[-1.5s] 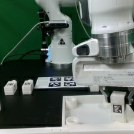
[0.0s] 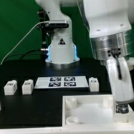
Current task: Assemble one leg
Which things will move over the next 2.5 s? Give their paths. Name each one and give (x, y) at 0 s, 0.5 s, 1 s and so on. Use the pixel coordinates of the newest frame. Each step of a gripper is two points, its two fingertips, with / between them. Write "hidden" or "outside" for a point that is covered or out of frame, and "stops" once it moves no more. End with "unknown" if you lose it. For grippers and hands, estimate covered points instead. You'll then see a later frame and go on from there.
gripper: (119, 99)/(124, 110) (110, 100)/(129, 108) (107, 101)/outside (114, 100)/(129, 103) (119, 99)/(128, 104) (126, 102)/(128, 107)

